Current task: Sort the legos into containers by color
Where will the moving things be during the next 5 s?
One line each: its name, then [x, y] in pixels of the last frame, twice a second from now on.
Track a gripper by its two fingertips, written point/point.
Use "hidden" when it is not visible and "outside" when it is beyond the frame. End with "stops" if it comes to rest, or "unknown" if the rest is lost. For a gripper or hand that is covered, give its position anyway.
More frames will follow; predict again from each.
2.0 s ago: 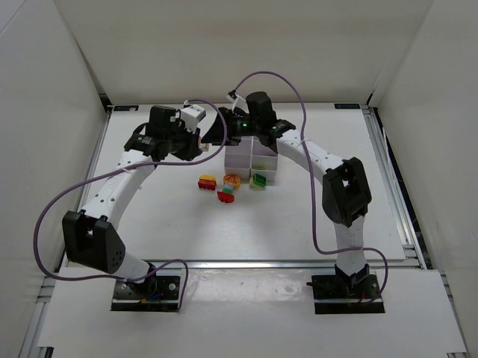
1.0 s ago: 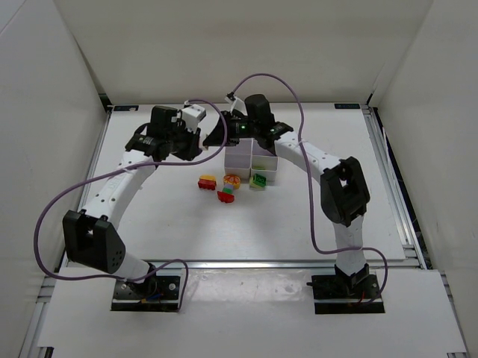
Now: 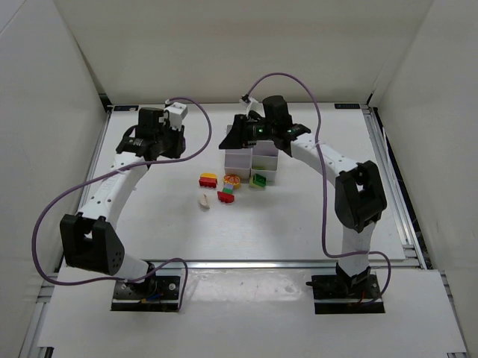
purple lego piece: [182, 142] [197, 139] [230, 134] [252, 141] [258, 146] [261, 151] [263, 155] stops
robot's left gripper: [177, 148]/[182, 149] [192, 151]/[196, 152] [231, 138]/[234, 140] [247, 145]/[249, 149] [254, 141]/[255, 145] [256, 142]/[257, 148] [258, 137]/[260, 146] [198, 134]/[216, 145] [188, 197]/[206, 202] [194, 203]/[210, 206] [197, 203]/[208, 205]
robot's right gripper: [219, 147]/[224, 147] [253, 152]/[267, 148] [298, 139]/[316, 139] [306, 139]/[323, 139] [307, 142]/[325, 143] [314, 143]/[331, 146] [315, 144]/[332, 147] [308, 147]/[325, 149] [302, 146]/[318, 147] stops

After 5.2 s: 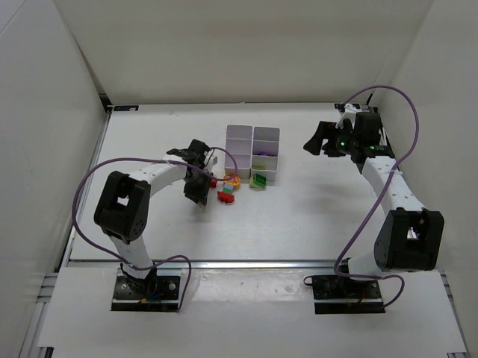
cream lego plate: [202, 205] [219, 180] [236, 158] hidden hidden hidden hidden hidden hidden hidden hidden
robot's left gripper: [199, 202]/[205, 203] [210, 174]/[216, 176] [232, 155]/[235, 159] [237, 152]/[239, 157] [237, 150]/[241, 161] [213, 137]/[222, 145] [185, 163]/[196, 163] [196, 173]/[209, 173] [199, 162]/[207, 176] [208, 171]/[206, 188] [211, 171]/[208, 188]

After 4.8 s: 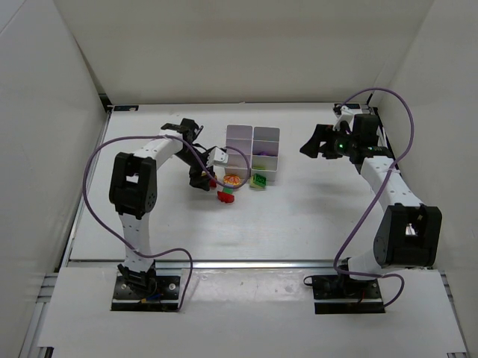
red lego brick: [208, 183] [208, 182] [209, 181] [203, 170] [193, 152] [192, 139] [190, 130] [191, 130] [191, 130] [194, 129] [220, 132]
yellow curved lego brick: [208, 176] [209, 175] [209, 175] hidden hidden hidden [186, 128] [186, 128] [186, 128] [187, 128] [213, 131]
robot's left gripper: [212, 173]/[209, 190] [209, 170]/[206, 186] [207, 175]/[206, 185] [205, 174]/[206, 183] [184, 154]/[193, 161] [180, 143]/[192, 145] [182, 135]/[193, 137] [182, 134]/[194, 136] [183, 133]/[195, 136] [181, 133]/[200, 137] [165, 145]/[187, 148]
robot's right gripper: [301, 149]/[317, 149] [301, 147]/[317, 147] [301, 147]/[317, 148] [300, 147]/[315, 148] [275, 141]/[289, 143] [213, 128]/[227, 130] [195, 127]/[209, 131] [186, 127]/[198, 129] [187, 129]/[195, 131] [187, 131]/[191, 131] [204, 132]/[208, 132]

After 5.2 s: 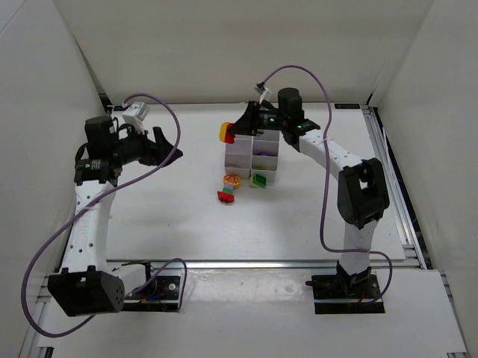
red lego brick: [230, 133] [232, 142] [219, 152] [215, 154] [214, 153] [213, 153] [215, 151] [224, 147] [232, 143] [237, 141] [237, 140]
yellow curved lego brick: [224, 132] [225, 142] [211, 153] [207, 154] [207, 154] [206, 154] [203, 154] [197, 152] [190, 150] stops
robot's left gripper: [164, 148]/[182, 152] [183, 152]/[184, 148] [185, 144]/[189, 144] [195, 142]/[200, 146] [204, 148]/[206, 153] [205, 151]/[206, 153] [203, 155]/[204, 157] [194, 160]/[197, 162] [183, 144]/[188, 146] stops
robot's right gripper: [227, 131]/[230, 132] [228, 144]/[228, 142] [215, 153]/[213, 151] [211, 151]/[210, 149] [209, 152]/[208, 150] [208, 151]/[206, 150] [210, 154]/[209, 153] [231, 139]/[231, 137] [227, 147]/[231, 143] [234, 138]/[241, 135] [235, 137]/[241, 134]

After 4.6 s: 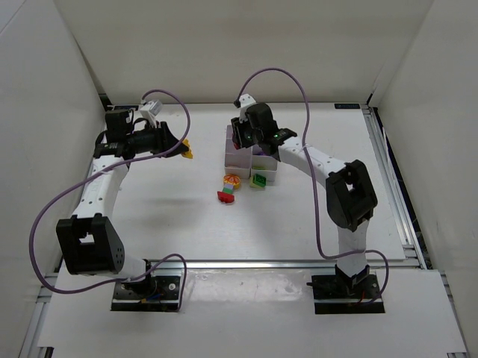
red lego brick: [237, 141] [237, 140] [238, 149] stops
yellow curved lego brick: [187, 148] [187, 149] [187, 148] [203, 137] [224, 129] [236, 126] [236, 125] [240, 134] hidden hidden hidden
robot's left gripper: [183, 146]/[188, 148] [183, 147]/[188, 148] [183, 147]/[188, 148] [190, 139]/[195, 141] [221, 128]/[228, 130] [231, 124]/[239, 126] [231, 122]/[239, 123] [230, 121]/[245, 124] [227, 127]/[243, 130] [207, 136]/[216, 144] [214, 195]/[215, 201]
robot's right gripper: [234, 139]/[241, 136] [234, 137]/[241, 134] [232, 138]/[242, 134] [235, 136]/[247, 131] [311, 98]/[326, 99] [311, 114]/[326, 115] [308, 116]/[322, 117] [308, 116]/[322, 118] [304, 117]/[318, 118] [295, 136]/[309, 134] [294, 135]/[308, 132]

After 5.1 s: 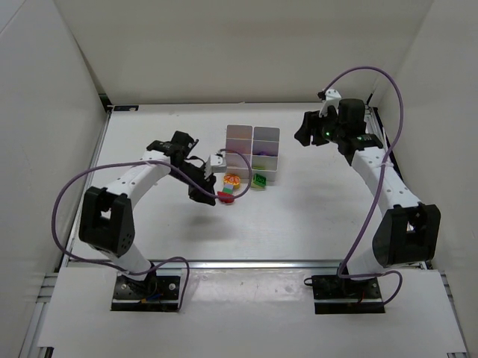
robot's left gripper: [215, 198]/[215, 203] [214, 191]/[213, 199] [217, 186]/[216, 195] [222, 189]/[220, 198] [225, 194]/[223, 202] [229, 200]/[228, 205] [224, 208]/[223, 217] [216, 188]/[215, 208] [223, 180]/[219, 196] [230, 184]/[226, 197] [234, 184]/[229, 197]
robot's right gripper: [295, 135]/[309, 132] [298, 136]/[312, 133] [299, 137]/[313, 134] [301, 137]/[315, 134] [303, 136]/[318, 134] [304, 138]/[318, 137] [305, 143]/[318, 142] stops

